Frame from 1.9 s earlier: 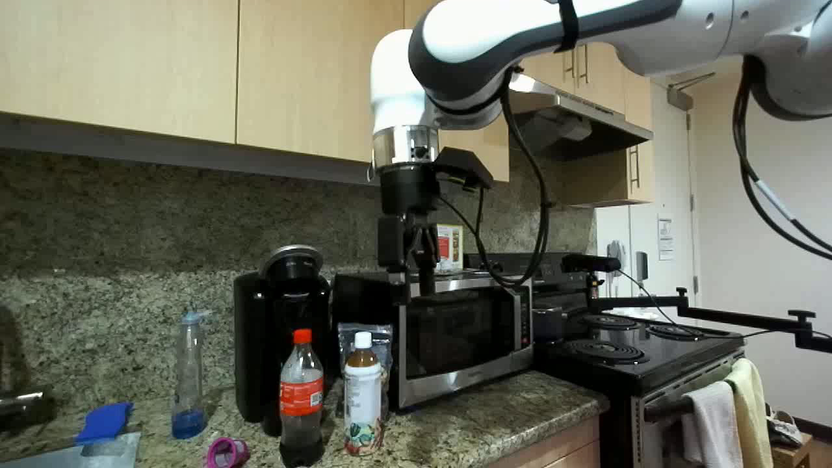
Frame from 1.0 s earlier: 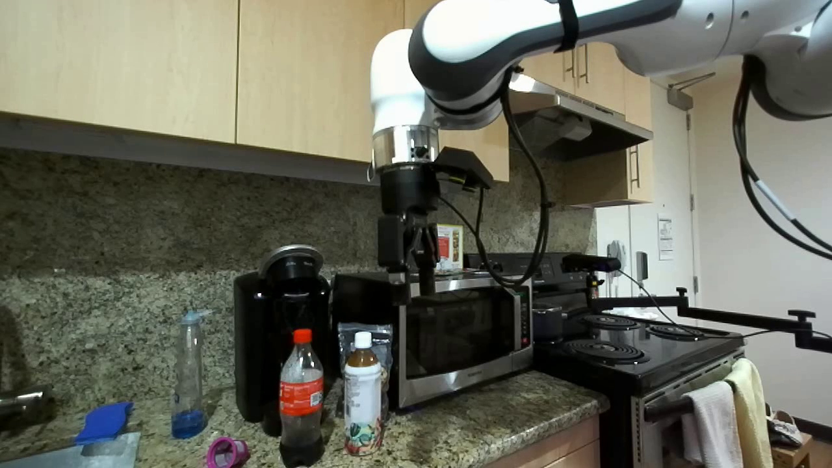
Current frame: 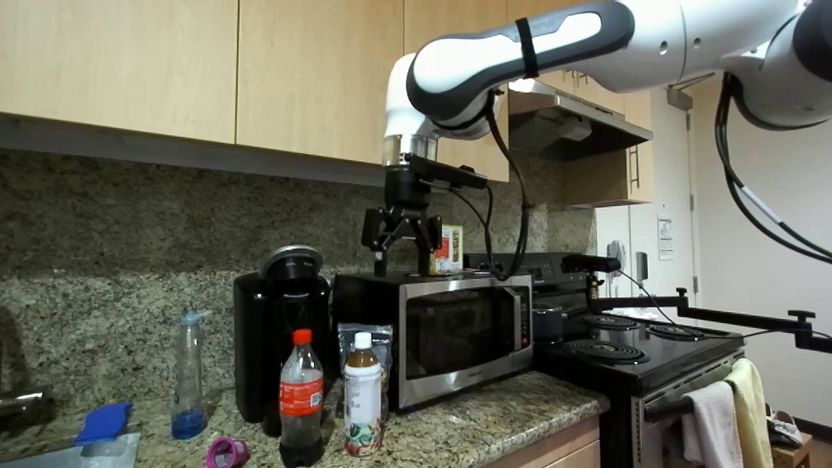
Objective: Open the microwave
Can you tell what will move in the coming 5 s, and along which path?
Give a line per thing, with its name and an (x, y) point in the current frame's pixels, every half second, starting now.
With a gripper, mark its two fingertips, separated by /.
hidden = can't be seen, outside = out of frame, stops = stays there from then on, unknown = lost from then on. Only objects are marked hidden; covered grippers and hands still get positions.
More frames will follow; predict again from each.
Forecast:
gripper: (423, 275)/(383, 277) (463, 255)/(423, 253) (477, 246)/(436, 244) (490, 249)/(450, 246) (516, 257)/(478, 255) (535, 269)/(498, 265) (536, 268)/(499, 264) (553, 276)/(518, 280) (554, 281)/(520, 286) (543, 280)/(514, 287) (540, 292)/(515, 300)

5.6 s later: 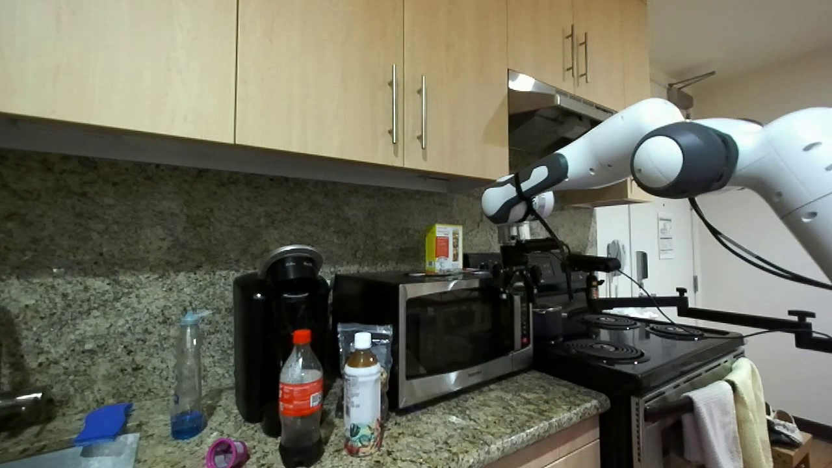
gripper: (531, 303)/(508, 307) (523, 299)/(506, 302) (517, 300)/(509, 301) (518, 300)/(510, 301) (543, 306)/(533, 305) (571, 282)/(545, 278) (580, 266)/(547, 261) (531, 265)/(500, 251) (494, 278)/(468, 259) (500, 286)/(474, 268) (516, 287)/(486, 272)

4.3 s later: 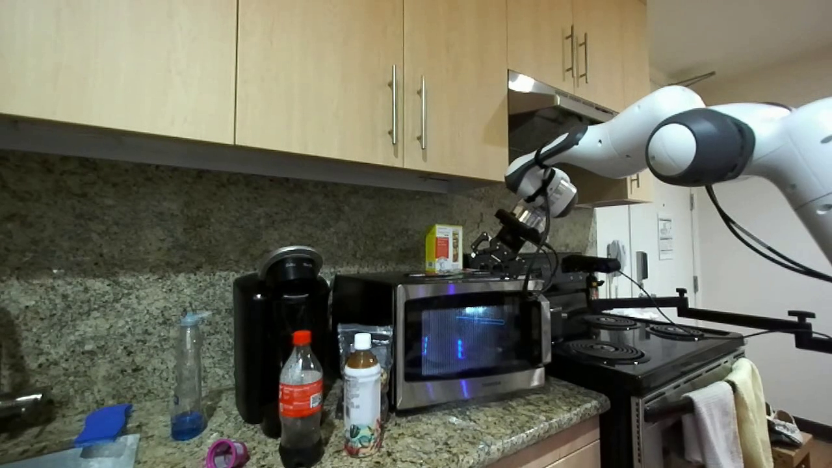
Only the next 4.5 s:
microwave door: (473, 339) (473, 339) (479, 343) (483, 346) stops
gripper: (497, 286)/(471, 268) (508, 287)/(481, 270) (532, 285)/(499, 273) (546, 289)/(510, 278) (558, 307)/(520, 297) (565, 313)/(526, 302) (545, 282)/(511, 268) (589, 252)/(554, 248) (621, 244)/(590, 246) (614, 247)/(589, 250)

